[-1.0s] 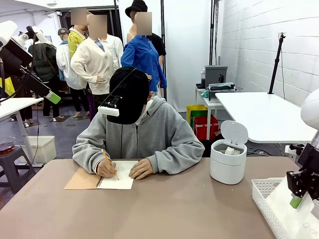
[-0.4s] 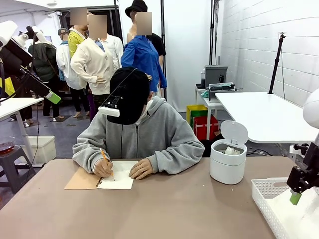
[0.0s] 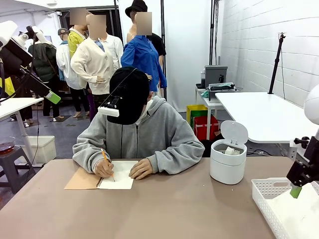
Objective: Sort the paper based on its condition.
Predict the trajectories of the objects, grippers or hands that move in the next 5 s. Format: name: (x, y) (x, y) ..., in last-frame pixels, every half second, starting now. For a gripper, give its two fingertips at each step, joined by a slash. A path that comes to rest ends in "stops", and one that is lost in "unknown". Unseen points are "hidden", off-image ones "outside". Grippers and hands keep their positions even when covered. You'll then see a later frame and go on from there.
white paper sheet: (302, 216) (299, 222) stops
robot's right gripper: outside/(296, 197) outside/(298, 187) outside/(297, 182) outside/(295, 183) (287, 162)/(267, 170) (246, 136)/(233, 145) (208, 113)/(194, 121) (197, 90)/(182, 96) (188, 76)/(172, 82) (184, 76)/(169, 81) (184, 75)/(169, 81)

